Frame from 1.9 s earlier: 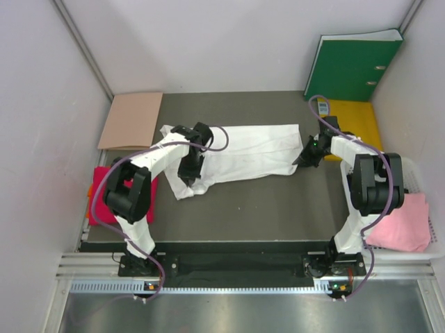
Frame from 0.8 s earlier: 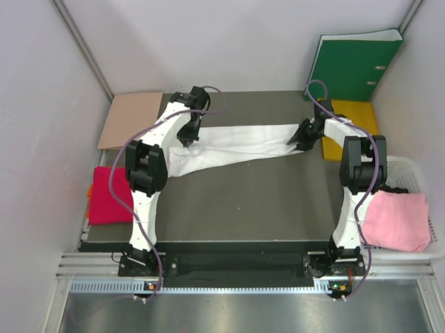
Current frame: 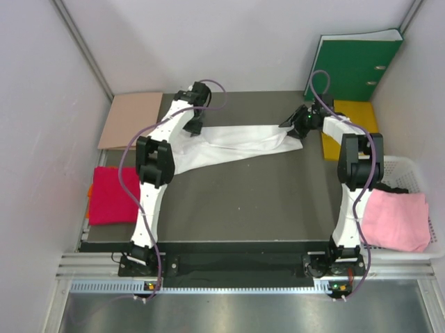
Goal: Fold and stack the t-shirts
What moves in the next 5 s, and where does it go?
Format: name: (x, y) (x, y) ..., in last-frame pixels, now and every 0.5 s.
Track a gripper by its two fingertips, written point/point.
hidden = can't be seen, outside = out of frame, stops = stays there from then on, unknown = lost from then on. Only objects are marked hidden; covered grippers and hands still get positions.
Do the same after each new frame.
robot's left gripper: (175, 132)/(189, 136) (165, 130)/(186, 133) (170, 138)/(191, 140) (186, 147)/(186, 147) (183, 138)/(183, 138) (173, 124)/(191, 124) (164, 129)/(185, 127) (162, 133)/(184, 132) (168, 146)/(190, 146) stops
robot's right gripper: (280, 127)/(285, 134) (281, 128)/(285, 135) (282, 133)/(286, 140) (283, 133)/(288, 141) (283, 133)/(288, 141) (284, 135)/(288, 142) (286, 140)/(286, 140) (288, 121)/(288, 122) (293, 113)/(294, 113) (295, 124)/(295, 124) (297, 148)/(297, 148)

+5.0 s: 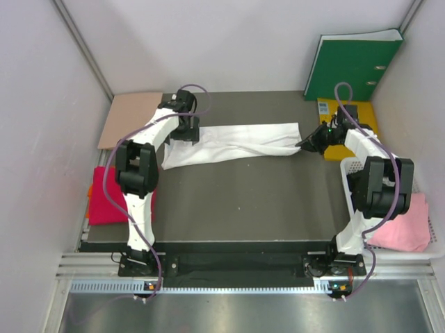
white t-shirt: (229, 142) (230, 143) (230, 143) (230, 144) (231, 148) (230, 152) (229, 152) (228, 150) stops
robot's left gripper: (170, 144)/(192, 144) (171, 140)/(193, 141) (185, 145)/(185, 145) (166, 137)/(166, 137) (167, 168)/(167, 168) (168, 176)/(168, 176) (173, 155)/(173, 155) (173, 143)/(173, 143) (172, 130)/(180, 128) (170, 140)/(191, 133) (176, 177)/(195, 165)
robot's right gripper: (297, 146)/(297, 146) (298, 141)/(298, 141) (298, 140)/(298, 140) (298, 145)/(298, 145) (300, 157)/(300, 157) (300, 170)/(300, 171) (299, 151)/(299, 151) (285, 141)/(294, 154) (285, 139)/(295, 153) (297, 129)/(312, 139) (282, 131)/(298, 138)

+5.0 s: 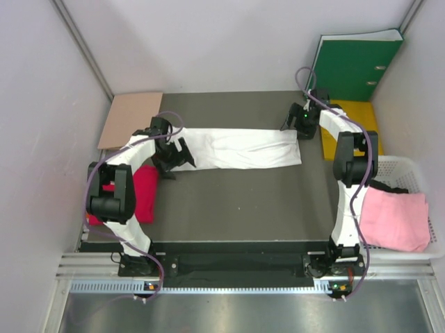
white t-shirt: (229, 148) (231, 148) (236, 146) (247, 150) (250, 153) (250, 153) (250, 153) (241, 166) (234, 173) stops
robot's left gripper: (176, 178)/(195, 166) (174, 174)/(191, 161) (187, 147)/(187, 147) (207, 124)/(214, 119) (206, 164)/(221, 151) (259, 214)/(273, 205) (278, 222)/(278, 222) (232, 241)/(232, 241) (203, 242)/(226, 234) (194, 250)/(215, 240) (201, 245)/(219, 234)
robot's right gripper: (281, 131)/(296, 138) (280, 134)/(290, 137) (290, 152)/(290, 152) (292, 190)/(293, 191) (287, 159)/(302, 166) (298, 133)/(311, 143) (304, 131)/(317, 141) (300, 150)/(313, 159) (284, 170)/(303, 178) (270, 219)/(284, 226) (256, 221)/(267, 229)

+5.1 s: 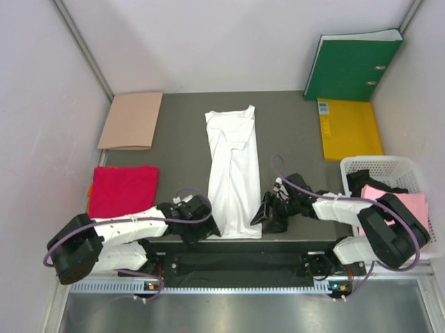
white t-shirt: (234, 173) (234, 171) (233, 164) (233, 156) (232, 148) stops
robot's left gripper: (201, 245)/(219, 234) (215, 225)/(215, 225) (218, 199)/(218, 199) (212, 172)/(212, 172) (210, 153)/(227, 147) (191, 152)/(212, 146) (199, 171)/(217, 163) (208, 181)/(217, 174) (212, 183)/(212, 183) stops
robot's right gripper: (251, 223)/(262, 231) (251, 228)/(252, 228) (248, 216)/(248, 216) (243, 180)/(243, 180) (247, 154)/(248, 155) (245, 138)/(256, 145) (245, 152)/(246, 152) (256, 178)/(262, 180) (254, 179)/(259, 181) (254, 175)/(260, 178) (249, 182)/(255, 184)

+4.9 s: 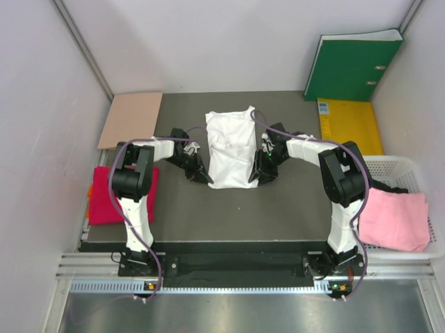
white t-shirt: (232, 149) (229, 151) (226, 153) (225, 147) (224, 142) (224, 137) stops
robot's left gripper: (213, 183)/(213, 183) (212, 186)/(212, 186) (206, 191)/(206, 191) (208, 150)/(208, 150) (203, 133)/(203, 133) (214, 127)/(214, 127) (203, 123)/(207, 106) (194, 133)/(205, 120) (195, 134)/(207, 122) (201, 130)/(213, 122) (204, 128)/(211, 123)
robot's right gripper: (250, 182)/(256, 184) (253, 185)/(254, 185) (256, 187)/(256, 187) (247, 143)/(247, 143) (240, 130)/(241, 131) (239, 114)/(249, 121) (247, 130)/(258, 136) (236, 139)/(240, 142) (237, 143)/(242, 147) stops

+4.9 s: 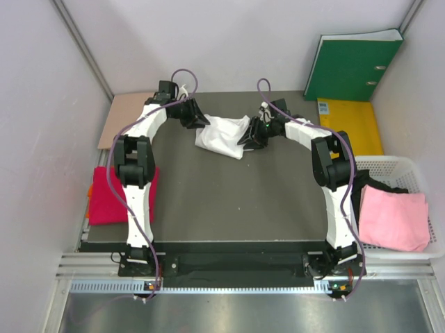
robot's left gripper: (206, 126)/(210, 123) (208, 130)/(209, 129) (210, 127)/(210, 127) (211, 133)/(211, 133) (213, 132)/(213, 132) (206, 138)/(218, 127) (207, 127)/(215, 121) (212, 120)/(214, 118) (212, 123)/(212, 123) (206, 107)/(206, 107) (200, 121)/(213, 113)
robot's right gripper: (238, 145)/(243, 148) (240, 147)/(245, 150) (238, 144)/(238, 145) (242, 135)/(242, 135) (249, 148)/(249, 148) (248, 147)/(251, 149) (248, 138)/(254, 141) (246, 128)/(249, 130) (246, 127)/(246, 127) stops

